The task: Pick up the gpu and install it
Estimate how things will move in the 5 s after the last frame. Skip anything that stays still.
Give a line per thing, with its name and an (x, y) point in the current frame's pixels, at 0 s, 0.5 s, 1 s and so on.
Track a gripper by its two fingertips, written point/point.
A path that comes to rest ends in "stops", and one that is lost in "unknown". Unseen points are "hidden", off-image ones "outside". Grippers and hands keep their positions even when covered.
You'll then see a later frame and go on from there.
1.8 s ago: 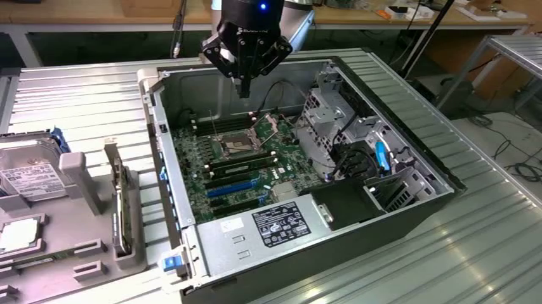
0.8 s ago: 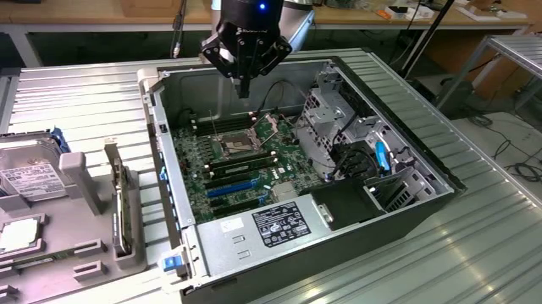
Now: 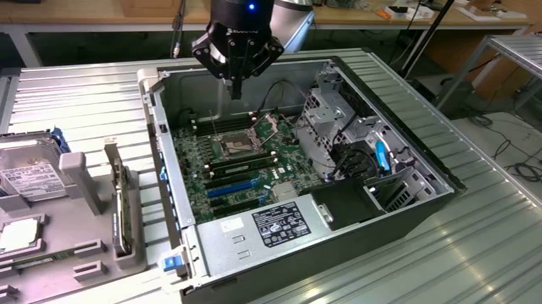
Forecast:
gripper: (236, 94)/(236, 95) (230, 95)/(230, 95) (223, 96)/(223, 96) (219, 97)/(219, 97) (211, 98)/(211, 98) (208, 99)/(207, 99) (202, 100)/(201, 100) (196, 101)/(195, 101) (193, 102)/(192, 102) (189, 103)/(189, 103) (186, 103)/(185, 104)

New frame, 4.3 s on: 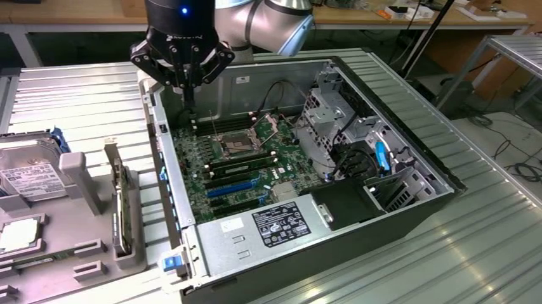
gripper: (190, 102)/(190, 102) (187, 103)/(187, 103) (183, 104)/(183, 104) (180, 105)/(180, 105) (176, 106)/(176, 106) (174, 107)/(173, 107) (166, 108)/(165, 108) (161, 109)/(161, 109) (159, 109)/(158, 109) (154, 110)/(154, 110) (149, 111)/(149, 111)

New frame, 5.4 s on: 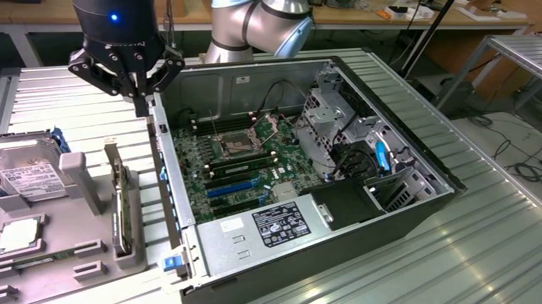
gripper: (144, 112)/(144, 112) (140, 112)/(140, 113) (137, 113)/(136, 113) (133, 114)/(132, 114) (128, 115)/(127, 115) (123, 116)/(122, 116) (118, 116)/(117, 116) (112, 117)/(112, 117) (109, 118)/(108, 118) (103, 119)/(103, 119) (101, 119)/(101, 119)

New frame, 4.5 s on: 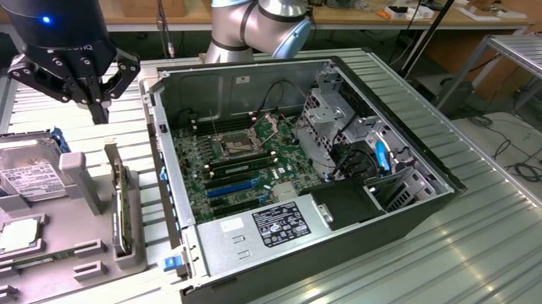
gripper: (103, 119)/(103, 119) (101, 119)/(101, 119) (102, 119)/(101, 119) (101, 119)/(101, 119) (102, 122)/(101, 122) (102, 127)/(102, 127) (108, 138)/(97, 139) (119, 141)/(86, 145) (120, 143)/(85, 147) (123, 145)/(82, 151) (123, 145)/(82, 151)

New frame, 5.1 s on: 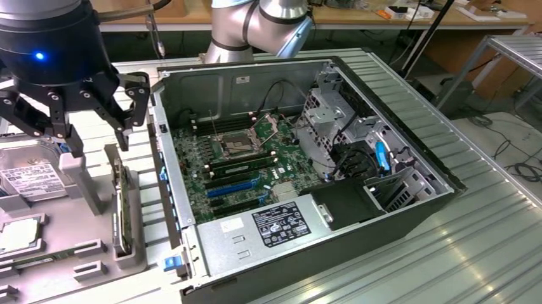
gripper: (123, 145)/(82, 151) (124, 146)/(82, 152) (124, 148)/(83, 154) (125, 150)/(84, 155) (125, 151)/(85, 157) (126, 153)/(85, 158) (126, 154)/(86, 160) (127, 156)/(87, 161) stops

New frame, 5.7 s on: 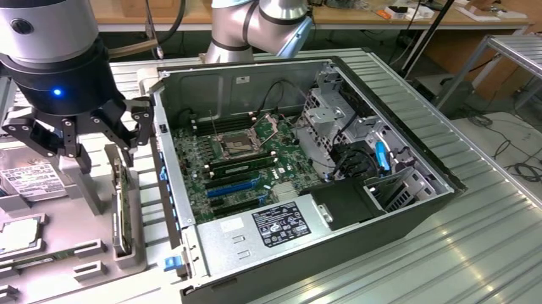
gripper: (129, 161)/(90, 167) (129, 163)/(91, 169) (130, 164)/(92, 170) (130, 165)/(92, 171) (131, 167)/(93, 173) (131, 169)/(94, 174) (132, 171)/(95, 177) (133, 172)/(96, 178) stops

